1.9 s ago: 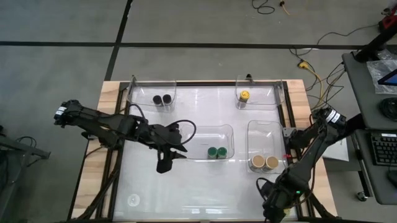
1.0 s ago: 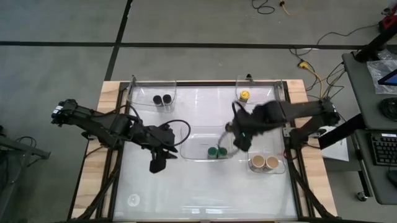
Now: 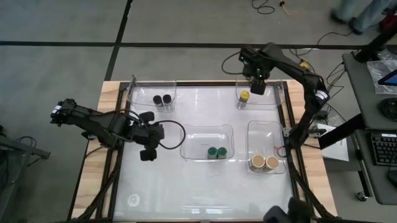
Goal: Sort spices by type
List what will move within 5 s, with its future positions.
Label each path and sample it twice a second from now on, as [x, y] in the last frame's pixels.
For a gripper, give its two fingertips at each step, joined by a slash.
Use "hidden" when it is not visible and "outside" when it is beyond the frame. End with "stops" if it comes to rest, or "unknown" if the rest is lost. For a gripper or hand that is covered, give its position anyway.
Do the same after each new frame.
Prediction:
spice jar with yellow lid: [254, 80] [260, 88] [258, 94] [256, 97] [256, 99] [255, 100] [254, 101] [253, 102] [252, 102] [252, 102] hidden
robot's left gripper: [159, 135]/[159, 140] [158, 134]/[159, 138] [156, 131]/[156, 135] [154, 129]/[154, 134] [154, 129]/[155, 134] [156, 130]/[157, 135] [157, 130]/[158, 135] [157, 130]/[158, 135] [157, 130]/[158, 135] [157, 129]/[158, 134] [165, 127]/[165, 132]
robot's right gripper: [260, 84]/[262, 76] [262, 92]/[263, 84] [259, 98]/[260, 91] [258, 99]/[258, 92] [256, 100]/[256, 93] [256, 102]/[256, 94] [256, 102]/[256, 94] [255, 104]/[255, 94] [253, 103]/[254, 91] [251, 98]/[254, 86] [217, 96]/[220, 86]

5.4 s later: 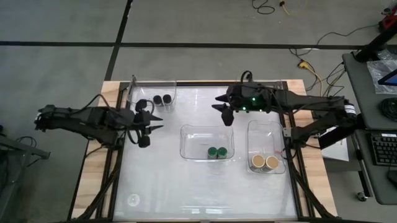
robot's left gripper: [163, 121]/[164, 125] [169, 127]/[170, 132] [158, 125]/[158, 130] [153, 126]/[153, 130] [143, 123]/[143, 128] [149, 127]/[148, 132] [155, 131]/[154, 136] [155, 131]/[154, 136] [157, 134]/[156, 138] [158, 139]/[157, 144] [159, 139]/[158, 144]
robot's right gripper: [211, 104]/[214, 98] [213, 111]/[214, 105] [219, 118]/[220, 111] [226, 118]/[227, 112] [239, 116]/[240, 110] [249, 121]/[249, 115] [244, 133]/[243, 128] [244, 131]/[243, 126] [259, 123]/[259, 118] [253, 123]/[253, 118] [251, 125]/[251, 121]

